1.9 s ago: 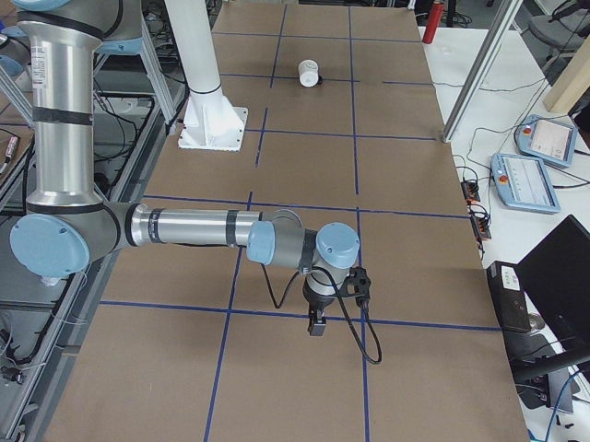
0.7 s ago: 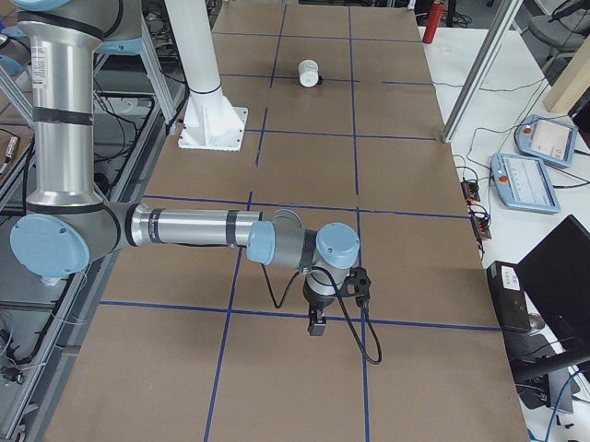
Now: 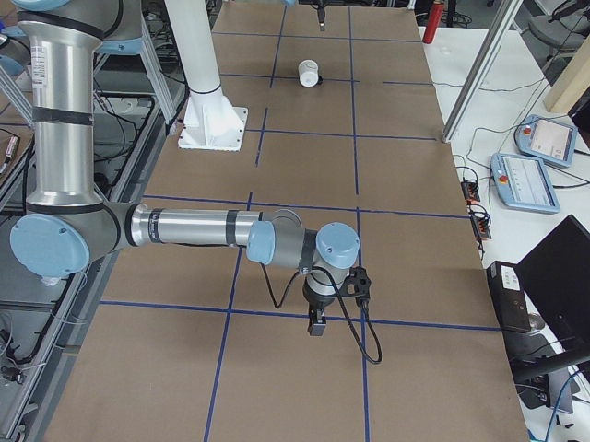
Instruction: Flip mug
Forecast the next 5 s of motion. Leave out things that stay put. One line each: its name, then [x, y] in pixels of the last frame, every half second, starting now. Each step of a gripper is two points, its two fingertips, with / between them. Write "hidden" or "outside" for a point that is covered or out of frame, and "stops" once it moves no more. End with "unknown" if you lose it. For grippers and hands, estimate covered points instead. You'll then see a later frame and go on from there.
white mug: [309, 74] [309, 74] [309, 74] [309, 74] [308, 74] [309, 74] [315, 80] [326, 89] [336, 98] [332, 107] [327, 116]
robot's left gripper: [320, 31]/[319, 35] [308, 50]/[310, 51] [308, 62]/[312, 57] [309, 71]/[312, 62] [308, 74]/[309, 67] [307, 74]/[307, 74] [314, 74]/[314, 73] [328, 86]/[328, 86] [341, 105]/[341, 105] [343, 121]/[343, 122] [329, 130]/[330, 131]

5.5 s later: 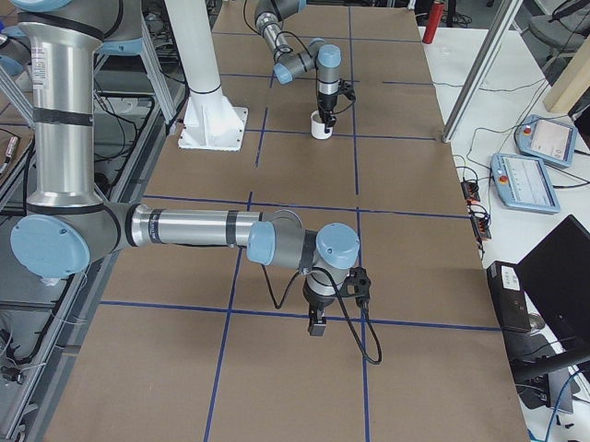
robot's left gripper: [323, 133]/[324, 134] [319, 118]/[325, 128] [325, 79]/[328, 88] [341, 44]/[337, 54] [340, 6]/[335, 15] [329, 1]/[325, 8] [328, 1]/[324, 7] outside/[323, 4] stops

